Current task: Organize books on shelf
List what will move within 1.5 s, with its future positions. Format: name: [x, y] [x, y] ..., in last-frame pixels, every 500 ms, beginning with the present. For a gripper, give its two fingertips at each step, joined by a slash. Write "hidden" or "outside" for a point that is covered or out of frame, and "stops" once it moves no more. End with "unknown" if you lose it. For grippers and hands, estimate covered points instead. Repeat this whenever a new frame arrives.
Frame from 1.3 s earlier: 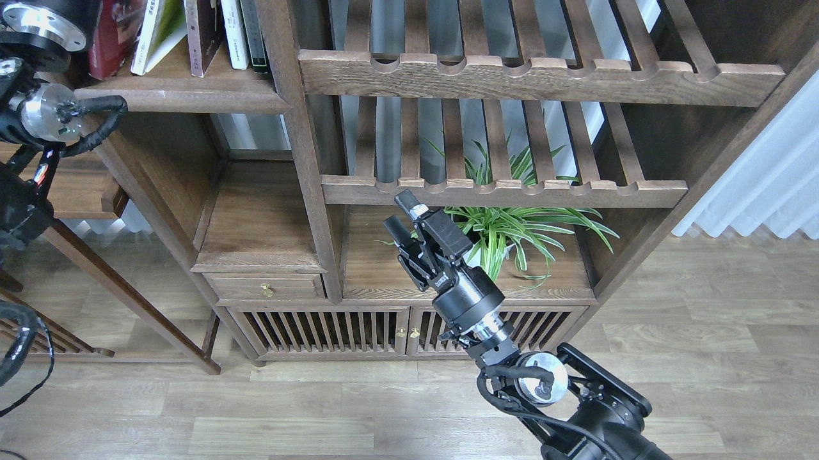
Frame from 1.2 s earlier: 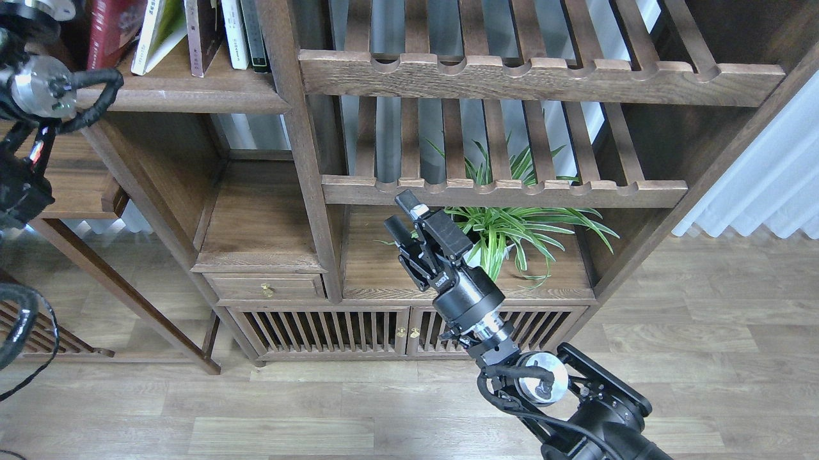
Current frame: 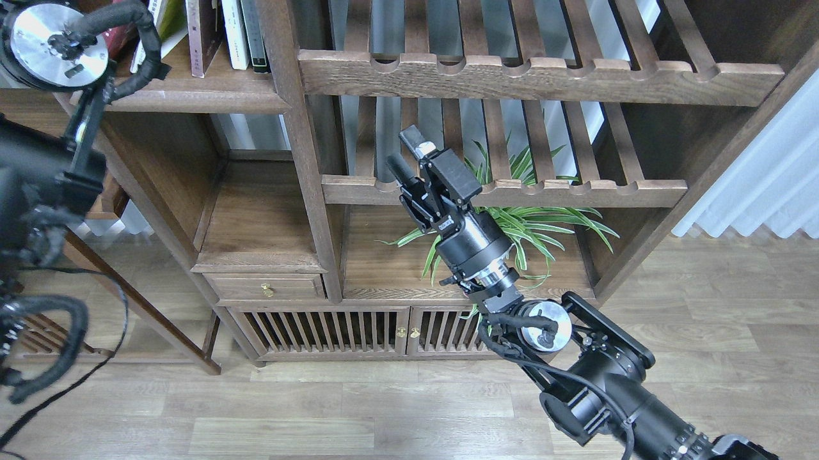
robot's left gripper: outside outside outside outside/[386, 34]
robot's right gripper: [420, 129]/[376, 154] [443, 113]/[398, 134] [448, 110]/[403, 129] [449, 112]/[405, 130]

